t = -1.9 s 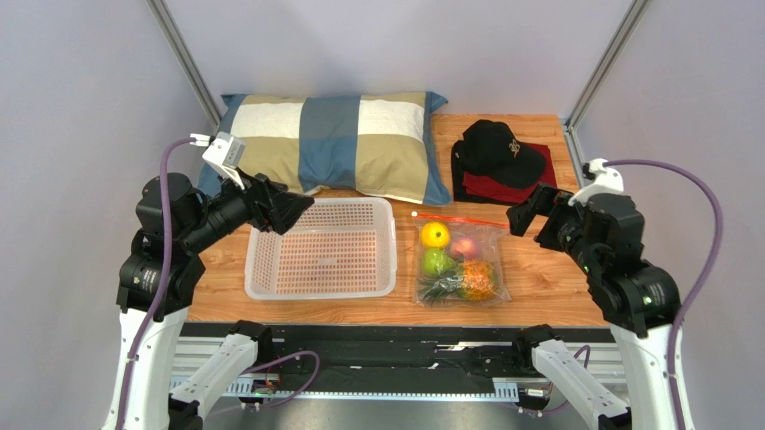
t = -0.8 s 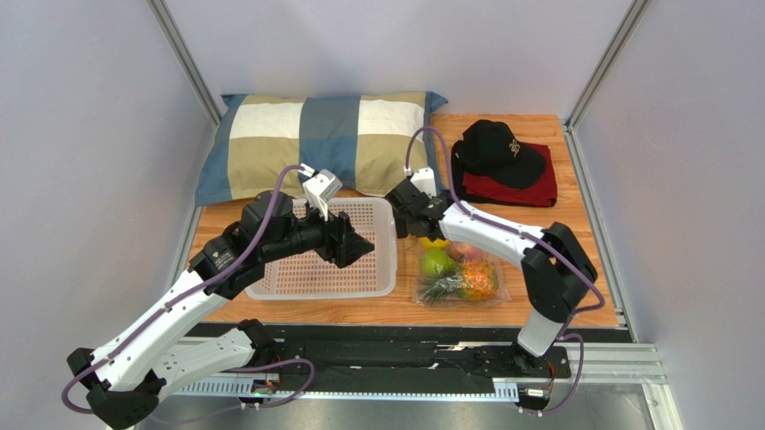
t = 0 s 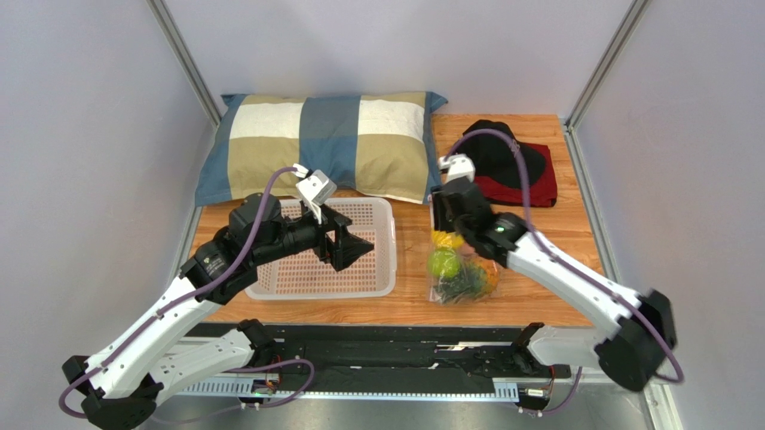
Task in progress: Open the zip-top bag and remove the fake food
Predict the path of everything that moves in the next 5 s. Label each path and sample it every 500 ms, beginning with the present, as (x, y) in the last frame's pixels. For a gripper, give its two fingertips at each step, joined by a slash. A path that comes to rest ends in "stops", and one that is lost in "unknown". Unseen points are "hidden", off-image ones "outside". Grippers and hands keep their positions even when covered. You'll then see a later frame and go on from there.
clear zip-top bag: (464, 256) (445, 246) (441, 239) (446, 235) (447, 234) (455, 227) (465, 224) (471, 212) stops
yellow fake lemon: (447, 237) (428, 224) (421, 219) (419, 217) (417, 220) (420, 216) (426, 218) (432, 205) stops
green fake apple: (445, 263) (422, 249) (416, 242) (419, 239) (419, 242) (432, 241) (444, 244) (455, 233) stops
pink fake peach: (473, 247) (456, 231) (449, 223) (448, 220) (445, 221) (451, 215) (458, 213) (467, 200) stops
orange fake pineapple: (470, 279) (452, 264) (448, 256) (453, 250) (453, 252) (464, 246) (477, 245) (490, 236) stops
robot's left gripper: (353, 222)/(374, 244) (398, 189)/(415, 213) (399, 226)/(414, 241) (418, 239)/(433, 257) (411, 232)/(428, 250) (405, 230)/(424, 246) (401, 219)/(420, 227) (395, 222)/(409, 233) (401, 208)/(411, 221) (418, 210)/(424, 223) (431, 207)/(434, 218)
robot's right gripper: (437, 212)/(450, 210) (433, 213)/(449, 207) (471, 210)/(503, 221) (459, 202)/(483, 214) (451, 208)/(471, 219) (458, 204)/(458, 204) (470, 198)/(470, 198) (482, 186)/(482, 186) stops

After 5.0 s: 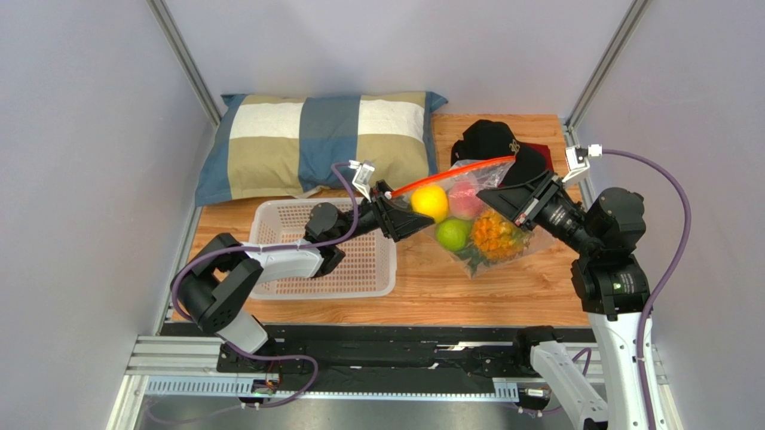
clear zip-top bag: (471, 214) (463, 227) (437, 231) (431, 232) stops
yellow fake lemon: (429, 203) (439, 197) (445, 214) (449, 229) (452, 234) (452, 235) (452, 235) (452, 234) (453, 237) (454, 238) (452, 231)
green fake apple: (453, 234) (431, 233) (420, 234) stops
pink fake peach: (466, 199) (463, 216) (454, 225) (440, 218) stops
orange fake pineapple: (491, 239) (465, 258) (428, 253) (418, 252) stops
robot's left gripper: (431, 208)/(434, 218) (424, 211)/(424, 211) (424, 224)/(424, 224) (422, 231)/(422, 231) (424, 234)/(424, 234) (424, 235)/(424, 235) (423, 236)/(423, 236) (423, 236)/(423, 236) (413, 209)/(427, 233) (430, 213)/(430, 213) (425, 209)/(425, 209)
robot's right gripper: (481, 191)/(481, 191) (480, 210)/(490, 215) (474, 212)/(500, 214) (439, 213)/(456, 194) (431, 205)/(436, 182) (425, 211)/(427, 192) (418, 215)/(419, 200) (416, 207)/(416, 201) (421, 204)/(421, 204) (422, 206)/(422, 205) (435, 207)/(435, 206)

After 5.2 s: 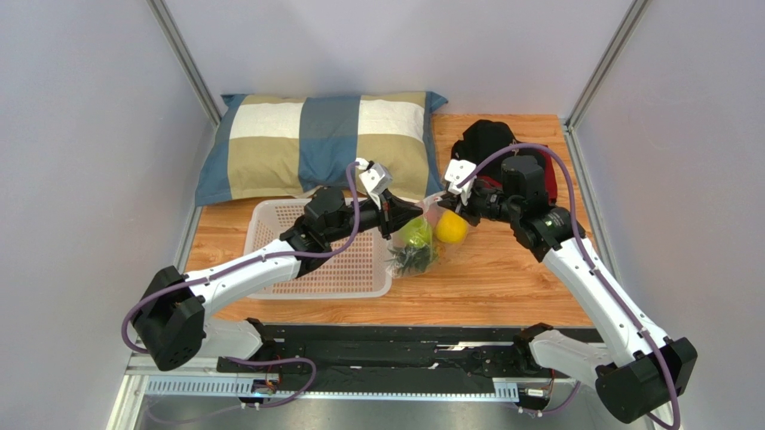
clear zip-top bag: (430, 233) (435, 236) (439, 239) (439, 239) (440, 239) (440, 239) (440, 241) (443, 241) (443, 242) (442, 242) (470, 242)
yellow fake lemon: (451, 228) (455, 240) (458, 246) (460, 247) (461, 247) (460, 248) (460, 249) (464, 250) (464, 253) (463, 257) (476, 261)
green fake apple: (416, 233) (418, 234) (418, 237) (419, 236) (420, 235) (419, 236) (420, 237) (423, 236) (423, 236) (424, 238) (456, 226)
pink fake peach: (436, 217) (441, 222) (444, 226) (446, 226) (448, 225) (446, 226) (446, 228) (451, 229) (450, 230) (450, 234) (483, 238)
orange fake pineapple: (420, 254) (419, 256) (421, 259) (423, 258) (425, 257) (423, 258) (422, 258) (426, 258) (426, 258) (424, 259) (453, 250)
robot's left gripper: (422, 210)/(422, 210) (414, 201)/(425, 219) (440, 203)/(444, 216) (453, 205)/(453, 206) (453, 204)/(454, 208) (451, 205)/(451, 205) (445, 209)/(445, 209) (453, 201)/(456, 213) (455, 209)/(455, 209) (448, 211)/(449, 212) (439, 206)/(450, 226)
robot's right gripper: (441, 201)/(441, 200) (441, 197)/(442, 196) (438, 202)/(438, 201) (438, 198)/(439, 197) (438, 198)/(438, 197) (441, 198)/(442, 198) (448, 205)/(449, 204) (444, 204)/(445, 203) (448, 203)/(448, 203) (454, 209)/(455, 208) (476, 196)/(477, 196)

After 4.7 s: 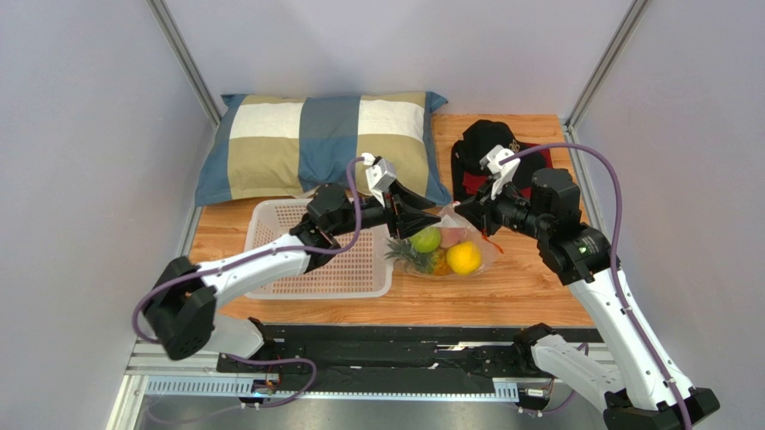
clear zip-top bag: (442, 242) (490, 242) (478, 251) (478, 260) (463, 252) (441, 258) (429, 264) (427, 264) (430, 261) stops
yellow fake lemon: (464, 258) (485, 263) (468, 276) (464, 271) (443, 263) (417, 260) (404, 260) (404, 260) (408, 260) stops
green fake apple: (426, 239) (478, 216) (465, 228) hidden (490, 245) (473, 260) (461, 272) stops
pink fake peach: (452, 235) (505, 240) (487, 252) (490, 262) (474, 266) (445, 274) (428, 281) stops
orange fake pineapple: (424, 259) (473, 243) (460, 254) hidden (454, 257) (440, 262) (429, 266) (428, 266) (431, 269) (436, 277) (436, 278)
robot's left gripper: (436, 205)/(441, 218) (448, 212)/(461, 230) (469, 218)/(491, 246) (477, 211)/(505, 234) (482, 218)/(482, 218) (451, 235)/(451, 235) (448, 247)/(448, 247) (447, 247)/(447, 247) (447, 237)/(445, 244) (457, 217)/(459, 230) (459, 215)/(460, 223)
robot's right gripper: (458, 207)/(458, 206) (488, 193)/(489, 193) (485, 201)/(486, 201) (493, 203)/(494, 204) (484, 194)/(513, 211) (474, 213)/(494, 204) (451, 236)/(466, 220) (456, 243)/(470, 226) (448, 237)/(448, 237) (450, 241)/(450, 241) (449, 243)/(450, 243)

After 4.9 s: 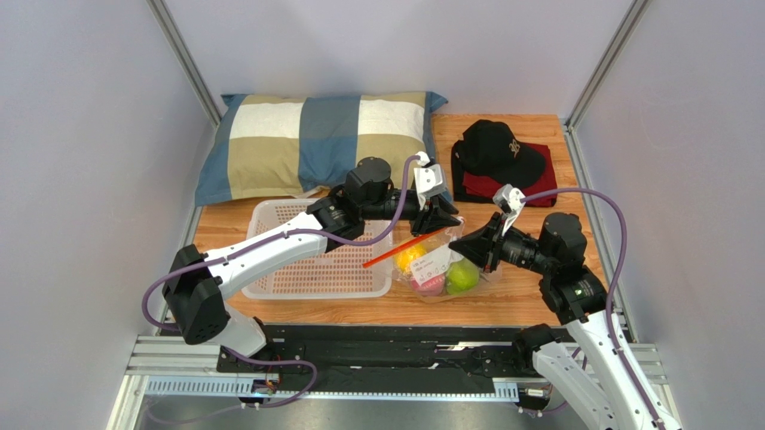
clear zip-top bag: (434, 263) (436, 264) (438, 264) (445, 257) (446, 247) (439, 240) (438, 251) stops
yellow fake lemon: (410, 258) (412, 261) (413, 261) (418, 254) (419, 251) (416, 258) (423, 272) (424, 273) (423, 274) (422, 274) (423, 265)
green fake apple: (463, 276) (464, 278) (466, 276) (471, 271) (472, 248) (460, 226) (453, 228) (453, 228) (453, 228) (448, 226) (459, 226)
pink fake peach: (428, 279) (430, 283) (432, 282) (438, 275) (447, 257) (447, 247) stops
orange fake pineapple: (436, 278) (437, 278) (438, 276) (446, 269) stops
robot's left gripper: (458, 214)/(460, 222) (463, 228)/(463, 228) (461, 236)/(461, 236) (446, 229)/(446, 229) (406, 261)/(406, 261) (409, 287)/(413, 293) (391, 215)/(402, 223) (409, 225)/(422, 234) (416, 229)/(424, 233) (423, 234)/(423, 234) (432, 226)/(432, 226)
robot's right gripper: (450, 243)/(450, 243) (450, 246)/(450, 245) (449, 242)/(450, 241) (462, 232)/(462, 232) (465, 211)/(465, 211) (437, 201)/(437, 201) (427, 211)/(427, 211) (426, 213)/(426, 213) (426, 213)/(426, 213) (420, 215)/(421, 214) (443, 206)/(465, 208)

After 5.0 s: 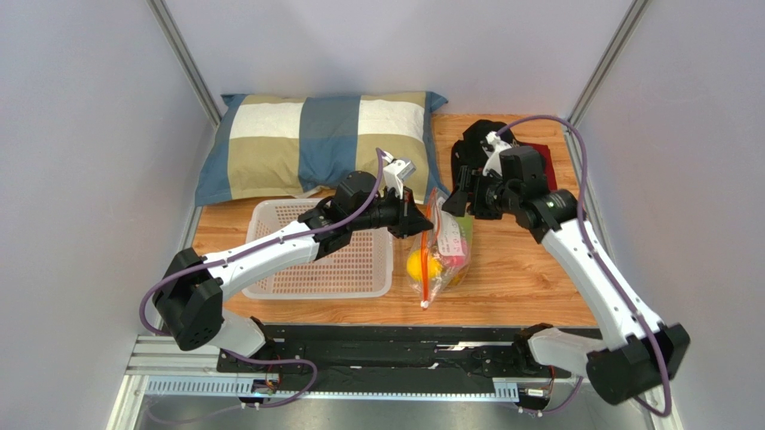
clear zip-top bag: (438, 250) (445, 247) (445, 247) (448, 245) (449, 248) (446, 253) (436, 262) (427, 270) (431, 270) (439, 265) (442, 264)
yellow fake lemon: (423, 264) (433, 265) (433, 265) (435, 265) (437, 270) (437, 276) (418, 273) (405, 273) (413, 277) (417, 273) (420, 271)
green fake apple: (460, 226) (448, 223) (448, 223) (451, 223) (451, 224) (445, 225) (452, 248) (454, 264) (450, 248) hidden hidden
pink fake peach: (452, 250) (459, 248) (458, 248) (460, 247) (461, 249) (457, 252) (447, 263) (437, 273) (449, 275) (456, 265) (460, 262)
orange fake pineapple: (445, 265) (446, 253) (446, 253) (446, 250) (447, 254) (445, 263) (437, 284) (425, 297) (434, 301) (445, 294) (451, 291)
robot's left gripper: (433, 225)/(433, 225) (438, 224)/(438, 224) (439, 225)/(439, 225) (432, 226)/(432, 226) (425, 232)/(431, 237) (449, 236)/(451, 238) (441, 240)/(458, 249) (434, 247)/(452, 258) (434, 254)/(451, 267) (445, 248)/(462, 260) (450, 252)/(468, 262)
robot's right gripper: (444, 207)/(467, 209) (453, 231)/(469, 233) (440, 233)/(456, 235) (466, 232)/(466, 232) (463, 235)/(463, 235) (456, 236)/(456, 236) (447, 233)/(447, 233) (442, 239)/(442, 239) (454, 242)/(454, 242) (460, 225)/(460, 225) (450, 234)/(450, 234)

